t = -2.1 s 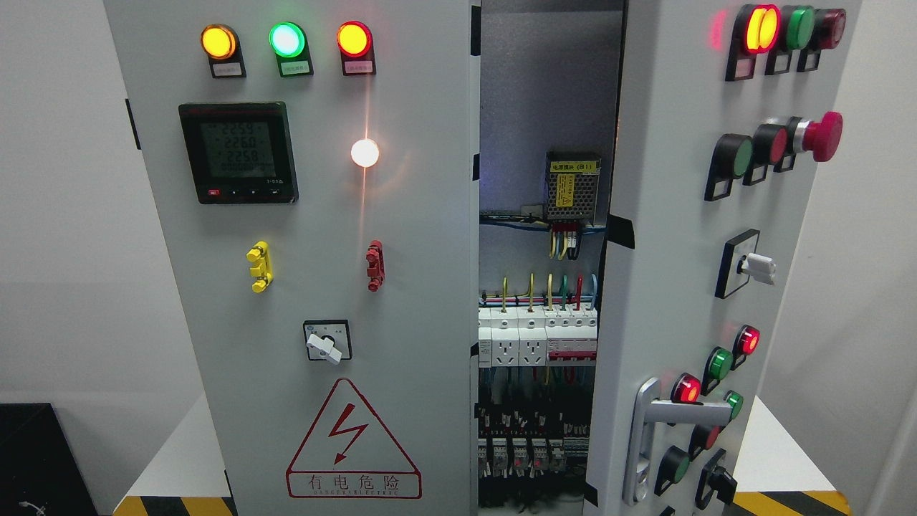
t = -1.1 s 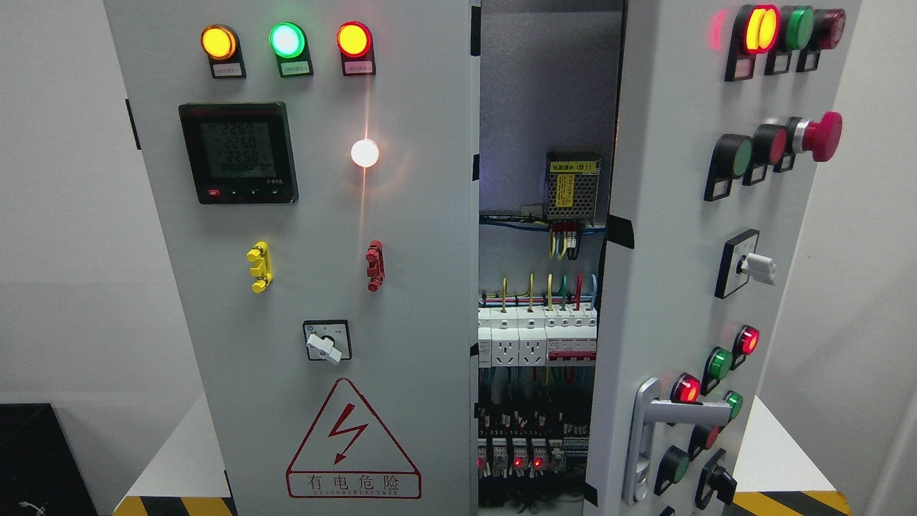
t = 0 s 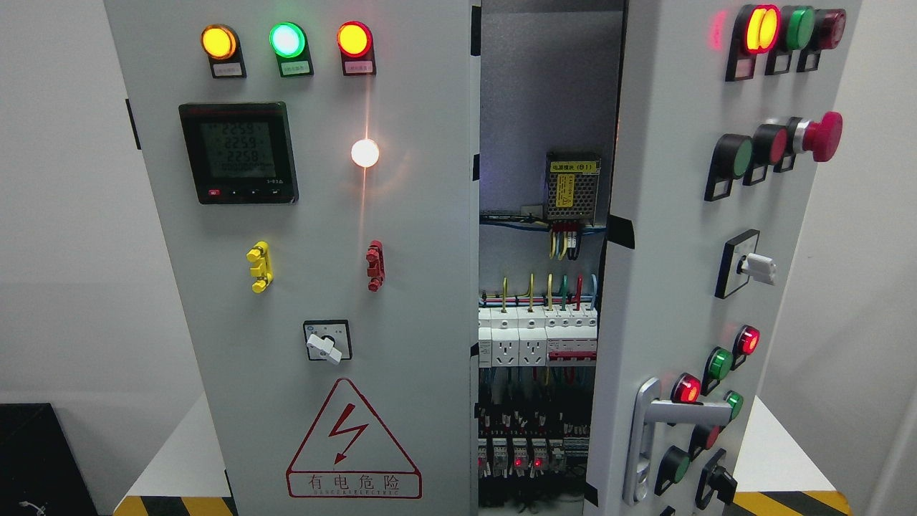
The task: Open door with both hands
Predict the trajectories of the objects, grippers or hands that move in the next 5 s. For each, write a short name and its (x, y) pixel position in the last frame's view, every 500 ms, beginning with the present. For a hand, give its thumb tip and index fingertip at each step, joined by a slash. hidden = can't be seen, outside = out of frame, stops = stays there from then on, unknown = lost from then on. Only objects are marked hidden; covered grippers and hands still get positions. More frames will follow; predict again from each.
grey cabinet door with handle and push buttons: (711, 261) (711, 261) (711, 261) (711, 261) (711, 261) (711, 261) (711, 261) (711, 261) (713, 261) (725, 261) (755, 262)
left robot hand: outside outside outside outside (358, 345)/(479, 325) (387, 242)/(514, 253) (452, 214)/(574, 244) (505, 202)/(623, 235) (536, 201)/(655, 242) (559, 206)/(677, 252) (592, 213)/(718, 267)

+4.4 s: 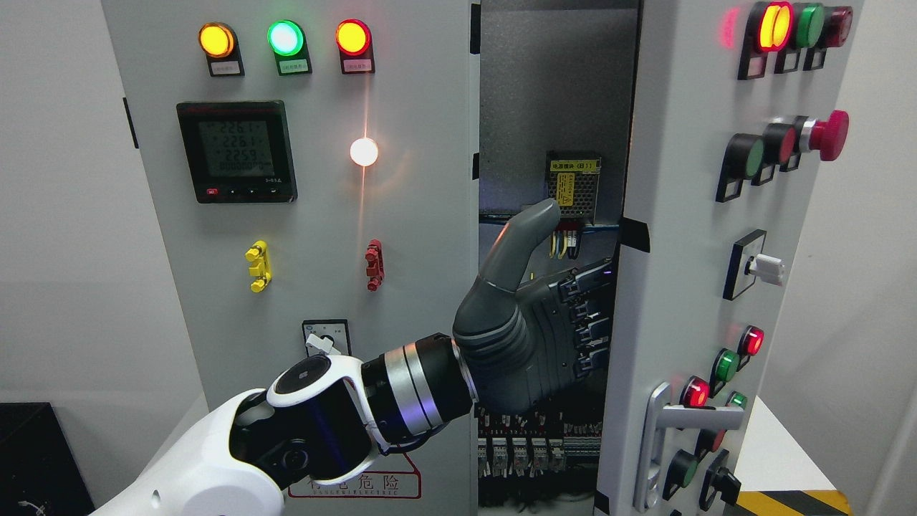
grey cabinet door with handle and push buttons: (721, 261) (746, 262) (794, 262) (824, 266) (842, 271) (849, 276) (852, 281) stops
left robot hand: (555, 205)/(671, 249) (582, 211)/(708, 264) (637, 225)/(763, 283) (703, 236)/(828, 298) (777, 245)/(899, 309) (841, 254)/(915, 320) (892, 267)/(916, 339) (914, 287)/(916, 365) (916, 304)/(916, 378) (916, 301)/(916, 376) (862, 288)/(916, 354)

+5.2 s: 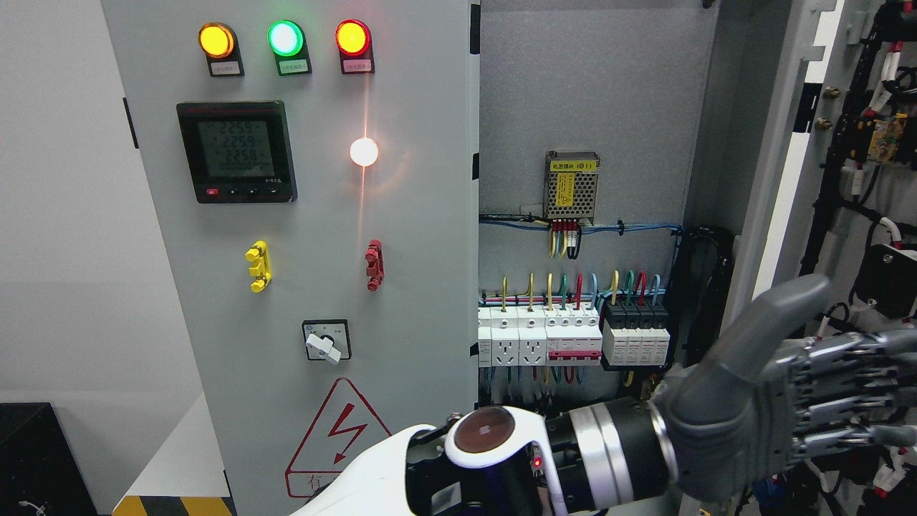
left robot hand: (824, 282)/(916, 341) (602, 345)/(720, 384) outside outside outside outside outside outside outside outside outside

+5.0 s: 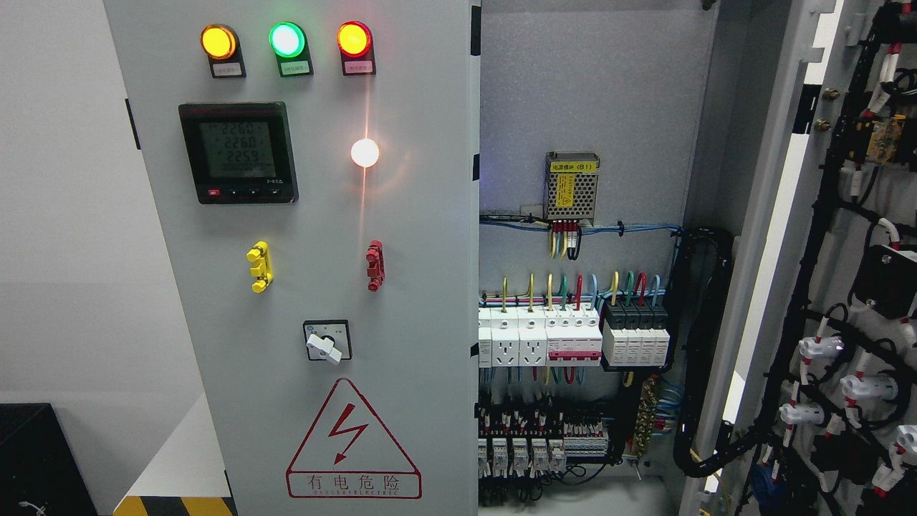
right robot hand: outside outside outside outside outside outside (596, 512)/(560, 462) (587, 473)/(553, 427) (572, 407)/(541, 367) (558, 341)/(529, 308) (551, 309)/(518, 282)

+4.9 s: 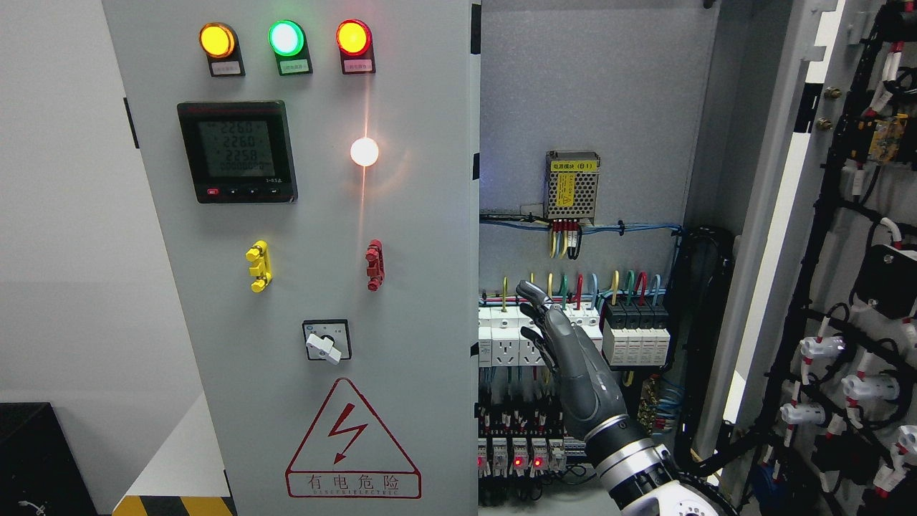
right robot hand: (552, 312)/(519, 285) (547, 291)/(514, 268) (553, 278)/(520, 262) (546, 276)/(506, 264) (545, 270)/(499, 260) (539, 271)/(488, 260) (531, 270)/(474, 259) (526, 268)/(466, 258) (526, 266)/(462, 258) stops

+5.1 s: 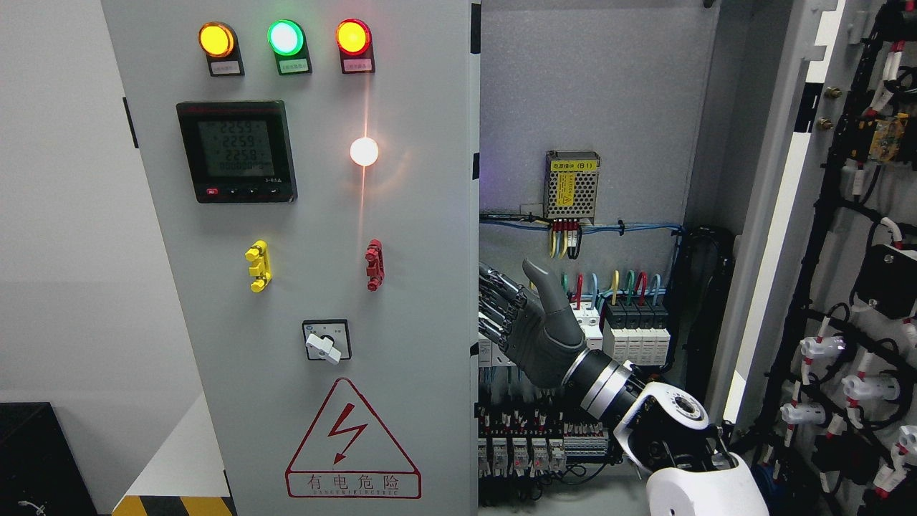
grey cabinet door with meter and warning sign: (321, 249) (321, 249) (321, 249) (320, 249) (315, 250) (304, 252) (290, 252) (284, 252) (281, 252) (276, 252) (258, 254)
right robot hand: (526, 262)/(457, 259) (524, 264)/(457, 264) (523, 264)/(457, 264) (525, 261)/(458, 262) (520, 262)/(455, 264) (516, 274)/(448, 275) (513, 309)/(435, 307) (496, 357)/(422, 358) (469, 406)/(411, 413) (444, 452)/(398, 465) (424, 484)/(370, 500)

